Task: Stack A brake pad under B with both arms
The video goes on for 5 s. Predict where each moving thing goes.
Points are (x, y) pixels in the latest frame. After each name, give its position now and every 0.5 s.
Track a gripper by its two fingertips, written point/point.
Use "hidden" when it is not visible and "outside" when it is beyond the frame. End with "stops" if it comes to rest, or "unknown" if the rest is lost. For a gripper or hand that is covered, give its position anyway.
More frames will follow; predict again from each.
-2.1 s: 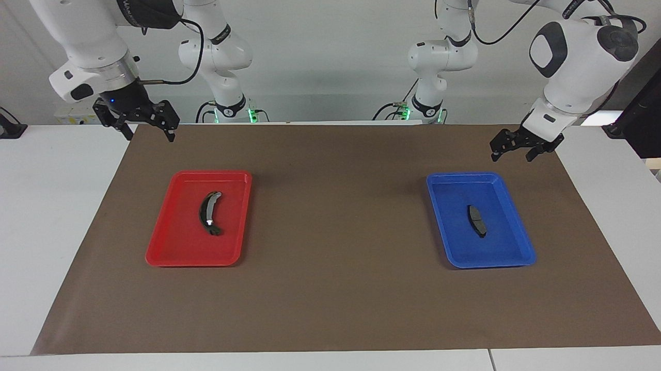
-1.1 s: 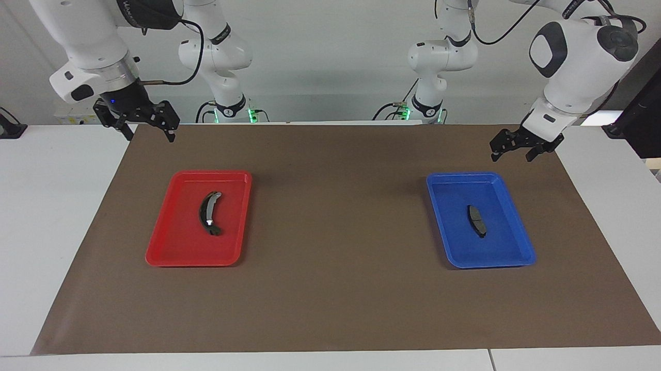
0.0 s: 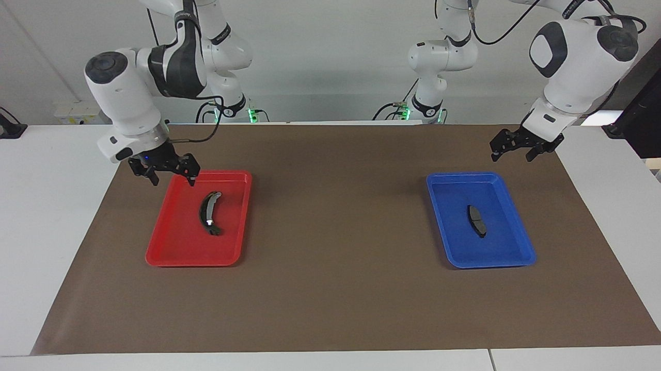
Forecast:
curved grey brake shoe: (210, 212) (210, 212) (210, 212) (210, 212) (210, 212) (208, 212) (206, 213) (197, 214) (224, 212) (256, 208) (292, 210)
small dark brake pad: (477, 221) (477, 221) (477, 221) (477, 221) (477, 221) (477, 221) (479, 222) (400, 212) (362, 213) (354, 219) (354, 220)
robot's left gripper: (496, 158)/(529, 158) (496, 158)/(528, 158) (494, 171)/(525, 171) (479, 208)/(509, 207) (465, 221)/(492, 220) (470, 217)/(482, 217) (474, 217)/(486, 218) (395, 207)/(407, 210) (351, 209)/(363, 211) (348, 214)/(359, 216) (352, 208)/(380, 212)
robot's right gripper: (158, 184)/(191, 184) (182, 207)/(211, 207) (189, 216)/(216, 214) (193, 217)/(216, 215) (200, 218)/(212, 217) (199, 218)/(212, 217) (198, 219)/(211, 218) (189, 216)/(203, 215) (217, 213)/(231, 211) (247, 207)/(261, 206) (271, 209)/(284, 209)

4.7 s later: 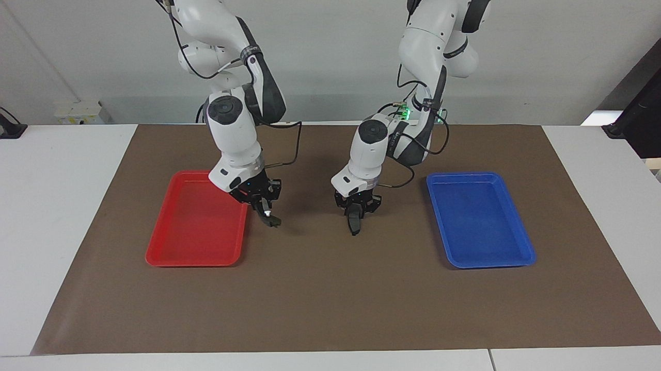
curved grey brake shoe: (266, 207) (307, 212) (339, 214) (352, 215) stops
robot's left gripper: (346, 213)/(361, 216) (377, 204)/(407, 206) (462, 190)/(494, 193) (489, 158)/(523, 162) (494, 151)/(527, 154) stops
robot's right gripper: (256, 208)/(269, 207) (291, 210)/(305, 210) (333, 217)/(345, 218) (342, 214)/(355, 214) (338, 217)/(351, 217) (339, 217)/(351, 218) (342, 218)/(355, 218) (343, 218)/(355, 218) (336, 216)/(361, 216) (312, 215)/(342, 217) (215, 211)/(250, 215)

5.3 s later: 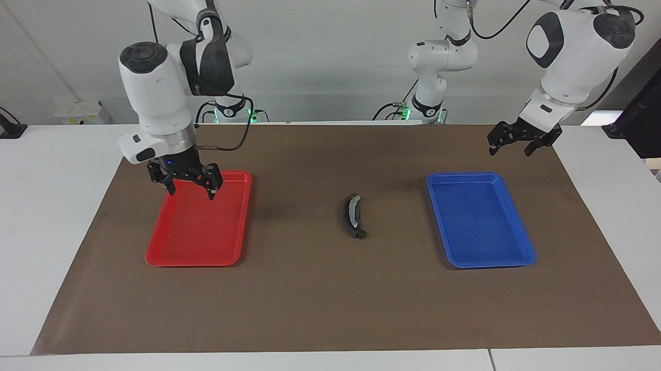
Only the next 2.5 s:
robot's right gripper: (176, 195)/(212, 199) (137, 157)/(173, 161) (135, 138)/(173, 141) (143, 142)/(182, 144) (138, 134)/(178, 136) (137, 135)/(177, 135)

